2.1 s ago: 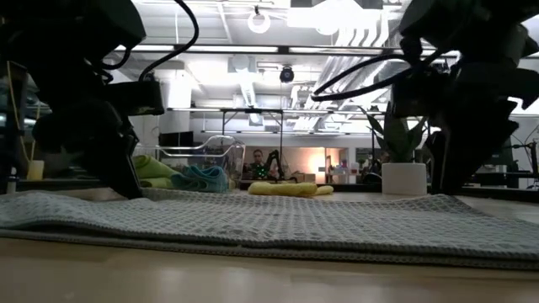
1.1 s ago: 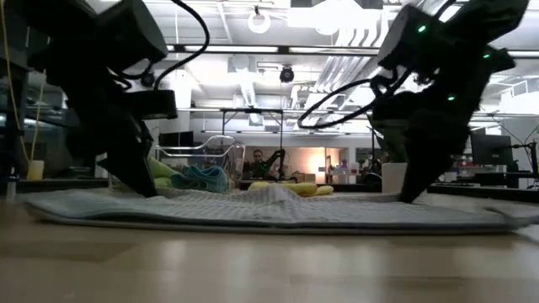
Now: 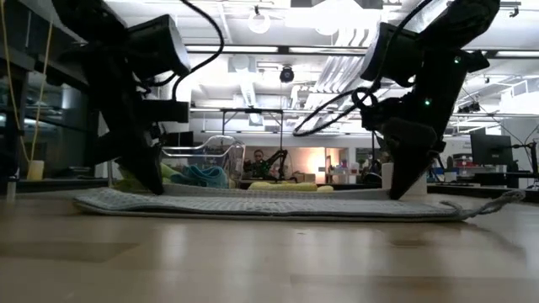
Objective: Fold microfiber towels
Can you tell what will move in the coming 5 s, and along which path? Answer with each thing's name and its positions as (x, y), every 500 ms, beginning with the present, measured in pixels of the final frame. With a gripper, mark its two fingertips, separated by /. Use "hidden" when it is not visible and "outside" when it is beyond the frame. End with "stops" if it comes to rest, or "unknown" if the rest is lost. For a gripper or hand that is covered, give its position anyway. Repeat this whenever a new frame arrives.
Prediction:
robot's left gripper: (160, 192)/(160, 192) (158, 188)/(156, 191) (147, 184)/(140, 191) (153, 150)/(148, 154) (179, 157)/(175, 157) (173, 182)/(170, 184) (171, 183)/(166, 184) (171, 182)/(167, 183) (161, 161)/(170, 155) (155, 188)/(169, 185) (165, 194)/(180, 190)
robot's right gripper: (394, 198)/(394, 198) (398, 199)/(398, 199) (401, 201)/(402, 201) (408, 189)/(410, 190) (397, 162)/(400, 166) (396, 161)/(400, 166) (395, 160)/(399, 165) (392, 159)/(396, 164) (391, 158)/(395, 164) (386, 157)/(391, 162) (386, 157)/(391, 162)

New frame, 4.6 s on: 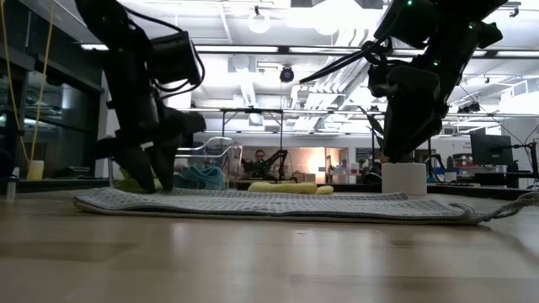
grey waffle-weave towel: (275, 205) (275, 205) (275, 205) (275, 205) (275, 205) (275, 205) (274, 203) (273, 198) (273, 192) (276, 188) (279, 185)
robot's left gripper: (154, 192)/(168, 189) (165, 194)/(179, 190) (171, 192)/(172, 192) (172, 192)/(172, 192) (172, 192)/(173, 191) (172, 191)/(173, 191) (173, 191)/(173, 191) (183, 167)/(183, 167) (168, 150)/(168, 150) (157, 150)/(157, 150) (145, 152)/(145, 152)
robot's right gripper: (386, 157)/(391, 162) (386, 157)/(391, 162) (410, 185)/(423, 193) (385, 186)/(405, 199) (388, 187)/(407, 200) (388, 196)/(401, 204) (393, 204)/(396, 206) (383, 181)/(383, 181) (391, 163)/(391, 163) (420, 163)/(420, 163) (431, 153)/(431, 153)

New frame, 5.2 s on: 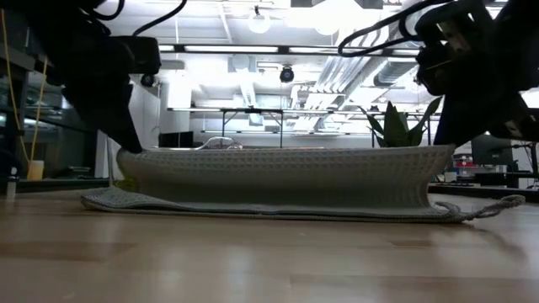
grey waffle-weave towel: (280, 183) (283, 188) (282, 193) (282, 198) (281, 201) stops
robot's left gripper: (138, 152)/(138, 152) (134, 154)/(134, 154) (113, 176)/(113, 176) (105, 180)/(104, 179) (134, 106)/(128, 90) (156, 145)/(153, 141) (119, 193)/(117, 193) (124, 111)/(122, 109) (80, 176)/(80, 176) (83, 213)/(83, 213) (85, 210)/(85, 210)
robot's right gripper: (440, 150)/(440, 150) (453, 168)/(453, 168) (451, 169)/(451, 169) (455, 156)/(469, 173) (427, 114)/(443, 138) (402, 107)/(415, 129) (400, 108)/(414, 129) (409, 109)/(421, 131) (408, 109)/(420, 131) (457, 184)/(483, 205) (416, 182)/(451, 205)

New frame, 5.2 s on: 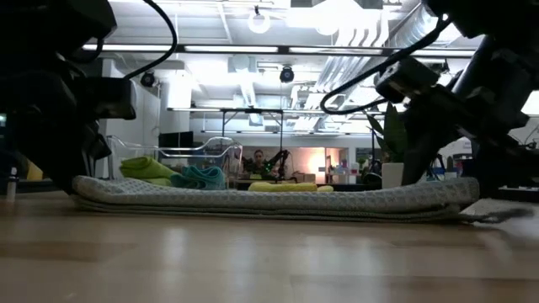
grey waffle-weave towel: (280, 202) (291, 200) (321, 200) (324, 197) (317, 188) (291, 182) (265, 186) (246, 187) (243, 191) (239, 194) (238, 194)
robot's left gripper: (84, 211)/(84, 211) (84, 211)/(84, 211) (102, 203)/(102, 203) (96, 206)/(96, 206) (106, 204)/(106, 204) (148, 214)/(148, 214) (155, 214)/(155, 214) (154, 214)/(154, 214) (155, 214)/(155, 214) (134, 174)/(134, 174) (189, 136)/(189, 136)
robot's right gripper: (414, 202)/(452, 225) (409, 206)/(433, 221) (456, 198)/(457, 198) (452, 179)/(452, 179) (395, 133)/(395, 133) (323, 122)/(323, 122) (274, 143)/(274, 143) (230, 144)/(231, 146) (201, 84)/(216, 118) (271, 115)/(287, 138) (301, 181)/(303, 184)

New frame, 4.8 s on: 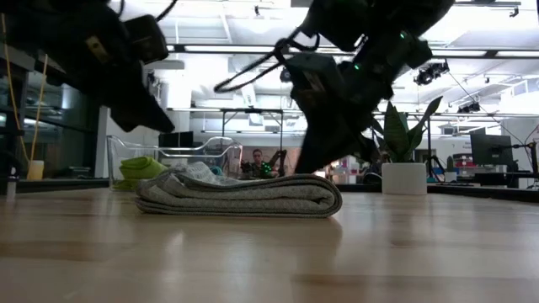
grey waffle-weave towel: (238, 194) (235, 194) (226, 194) (219, 194) (211, 194) (208, 194) (179, 194) (167, 193) (183, 187) (202, 174) (202, 164)
robot's left gripper: (171, 130)/(171, 130) (213, 158)/(213, 158) (166, 194)/(166, 194) (164, 137)/(164, 137) (118, 136)/(118, 136) (134, 91)/(134, 91) (135, 93)/(135, 93) (133, 90)/(133, 90) (152, 97)/(152, 93) (192, 100)/(191, 82) (235, 112)/(230, 87)
robot's right gripper: (298, 173)/(299, 175) (300, 181)/(300, 182) (305, 185)/(305, 185) (329, 179)/(329, 179) (399, 200)/(404, 203) (312, 162)/(335, 195) (246, 178)/(274, 214) (240, 192)/(262, 213) (257, 192)/(257, 192) (255, 144)/(255, 144) (254, 119)/(254, 119)

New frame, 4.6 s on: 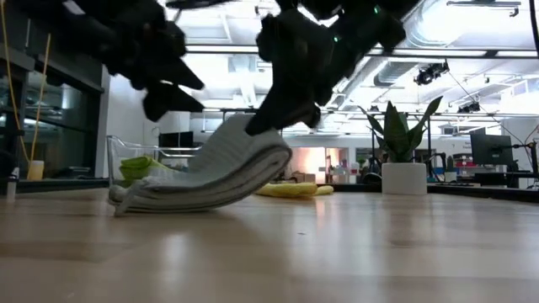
grey waffle-weave towel: (206, 171) (201, 163) (197, 155) (194, 150) (193, 150) (188, 150) (169, 126) (168, 116) (185, 127) (216, 111) (228, 85)
robot's left gripper: (202, 107)/(202, 88) (238, 113)/(233, 87) (232, 112)/(221, 82) (215, 114)/(197, 81) (199, 153)/(191, 129) (196, 140)/(192, 126) (177, 113)/(177, 112) (199, 28)/(199, 27) (203, 94)/(203, 94) (221, 98)/(222, 98) (232, 58)/(232, 57)
robot's right gripper: (253, 135)/(253, 135) (251, 114)/(251, 114) (243, 106)/(243, 106) (232, 95)/(232, 95) (233, 97)/(233, 97) (234, 98)/(234, 98) (252, 93)/(256, 97) (301, 92)/(310, 96) (301, 98)/(312, 101) stops

